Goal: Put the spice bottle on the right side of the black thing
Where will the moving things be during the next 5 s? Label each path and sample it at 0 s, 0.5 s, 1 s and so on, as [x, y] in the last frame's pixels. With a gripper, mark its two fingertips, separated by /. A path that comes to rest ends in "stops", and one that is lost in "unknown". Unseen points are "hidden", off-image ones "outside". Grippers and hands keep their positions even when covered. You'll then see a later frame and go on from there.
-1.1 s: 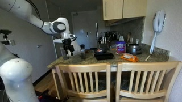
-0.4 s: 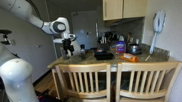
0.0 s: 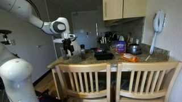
gripper: [72, 55]/[67, 54] [73, 54]/[68, 53] [73, 42]/[70, 40] [78, 41]/[76, 38] [82, 42]/[81, 39] [82, 46]/[80, 43] [83, 45]/[83, 42] [82, 47]/[83, 44] [82, 47]/[83, 45] [83, 49]/[83, 46] [83, 50]/[83, 48]

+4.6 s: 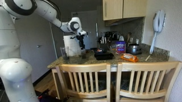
clear spice bottle with black cap: [83, 52] [84, 51] [88, 49] [95, 42] [103, 34] [113, 32] [120, 36] [121, 41] [122, 49] [123, 56] [123, 58]
gripper: [83, 49]/[83, 47] [83, 50]/[84, 48] [86, 48]/[87, 47] [93, 40]/[94, 38] [100, 32]/[103, 29] [110, 26]/[114, 23] [119, 36]/[125, 34] [116, 41]/[120, 37] [112, 46]/[115, 43] [112, 45]/[116, 42] [107, 41]/[111, 37]

